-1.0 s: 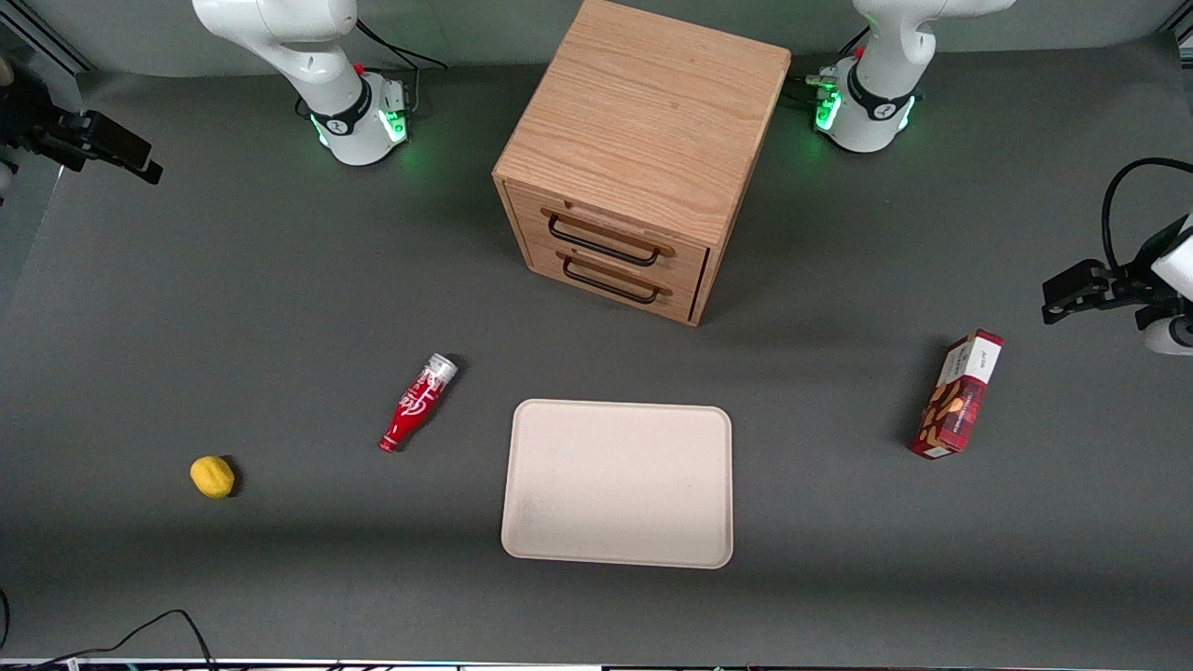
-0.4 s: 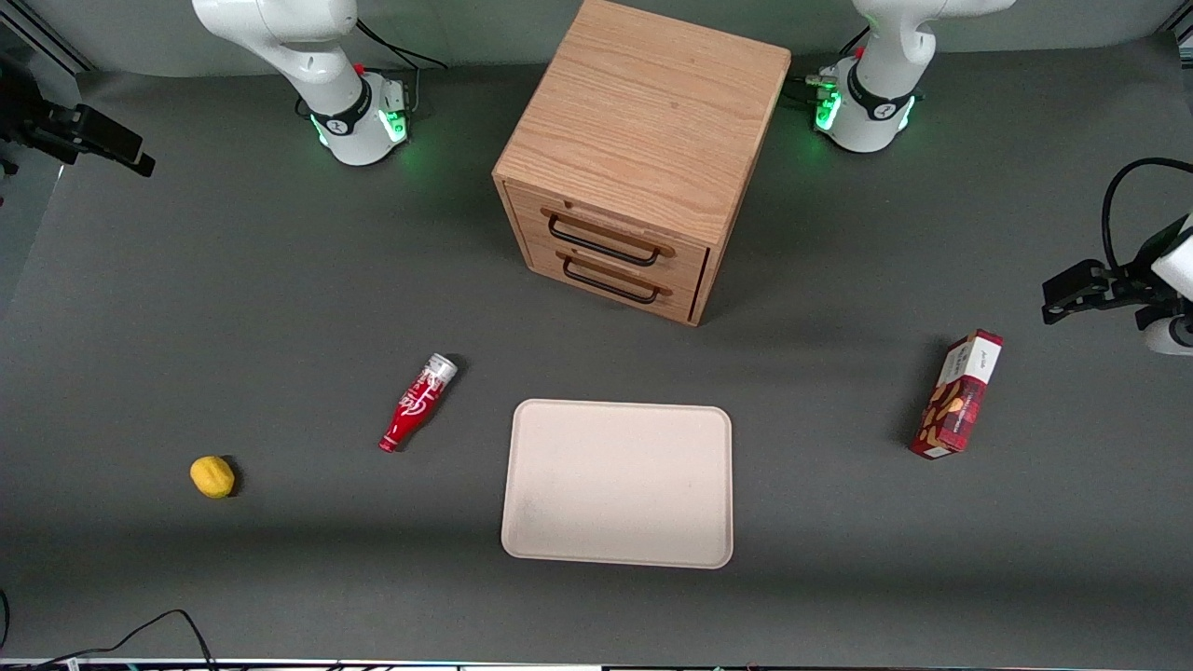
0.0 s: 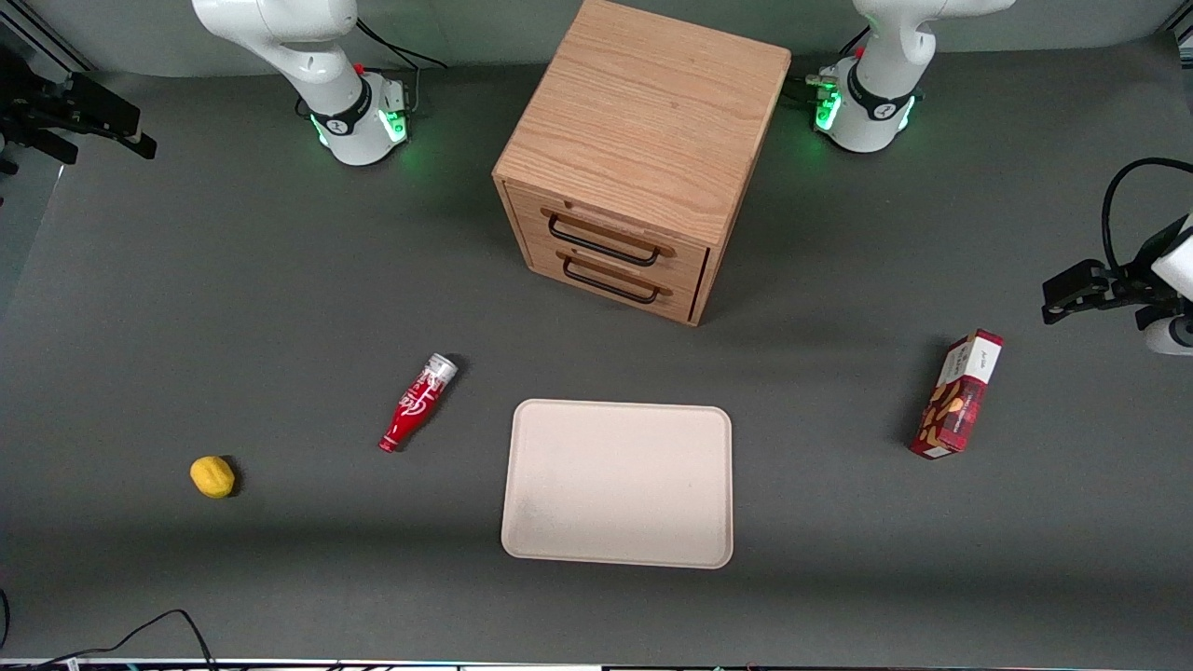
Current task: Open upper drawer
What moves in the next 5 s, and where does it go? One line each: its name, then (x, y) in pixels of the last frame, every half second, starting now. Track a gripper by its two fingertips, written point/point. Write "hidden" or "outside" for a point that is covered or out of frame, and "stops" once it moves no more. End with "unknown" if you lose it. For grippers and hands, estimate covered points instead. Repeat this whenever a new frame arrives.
upper wooden drawer with black handle: (630, 173) (630, 173) (630, 173) (630, 173) (630, 173) (630, 173) (630, 173) (630, 173) (623, 191) (616, 210) (603, 240)
gripper: (81, 159)/(153, 154) (184, 210)/(248, 168) (367, 273)/(406, 215) (502, 311)/(532, 258) (560, 313)/(587, 259) (583, 284)/(607, 231) (579, 287)/(603, 235) (579, 294)/(605, 243) (578, 296)/(604, 246) (558, 333)/(588, 284) (540, 365)/(572, 317)

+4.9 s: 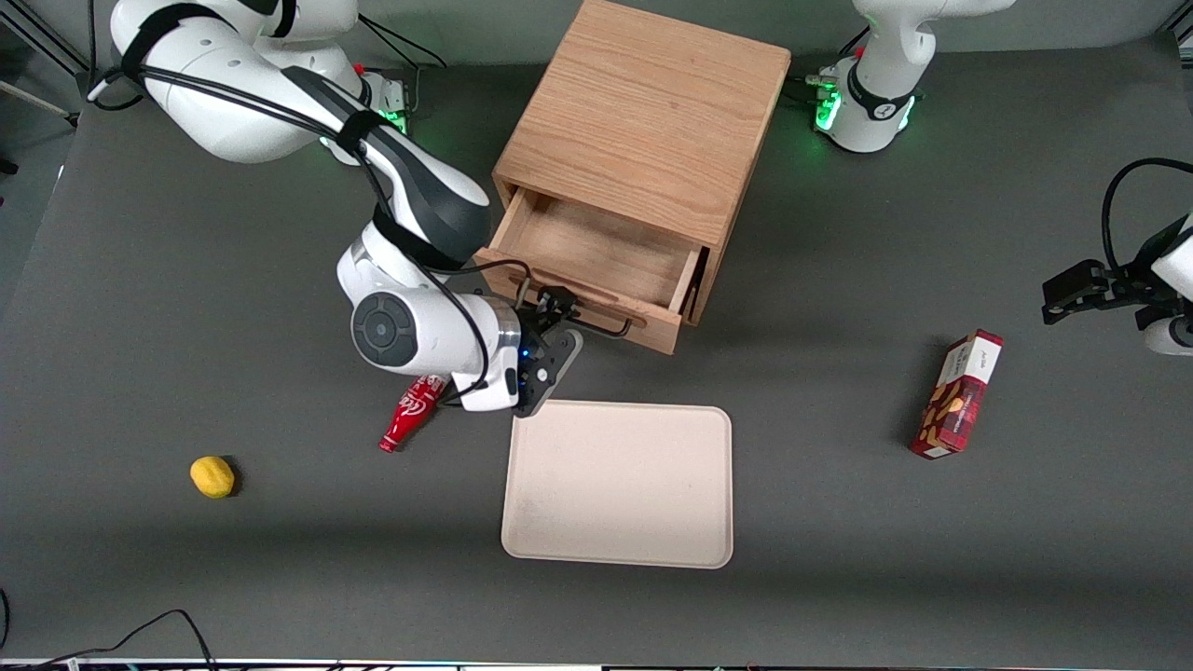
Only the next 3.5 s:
upper wooden drawer with black handle: (604, 237) (593, 262) (586, 280) (580, 293) (576, 304) stops
gripper: (543, 362)/(574, 314) (515, 387)/(548, 340) (511, 410)/(544, 363) (508, 425)/(542, 378) (497, 439)/(531, 394) (471, 442)/(511, 387) (332, 376)/(400, 316) (111, 303)/(198, 279)

